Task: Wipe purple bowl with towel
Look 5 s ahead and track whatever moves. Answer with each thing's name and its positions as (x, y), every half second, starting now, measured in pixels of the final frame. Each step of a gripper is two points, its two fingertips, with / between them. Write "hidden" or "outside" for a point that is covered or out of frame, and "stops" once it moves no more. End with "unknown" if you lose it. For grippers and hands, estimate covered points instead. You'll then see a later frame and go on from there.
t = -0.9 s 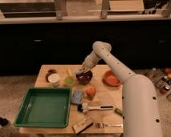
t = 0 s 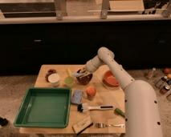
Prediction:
small light blue towel: (77, 75) (78, 73) (79, 72) (80, 72) (78, 74) (77, 76) (79, 75) (81, 75) (81, 73) (78, 73) (76, 75)
robot's right gripper: (81, 76)/(80, 75) (82, 77)/(82, 76) (85, 75)/(84, 75) (83, 73)/(83, 72) (80, 75)/(79, 74) (80, 77)/(80, 77) (83, 79)/(82, 78) (86, 77)/(86, 76) (85, 75)/(85, 74) (81, 75)/(80, 74) (80, 77)/(79, 76)

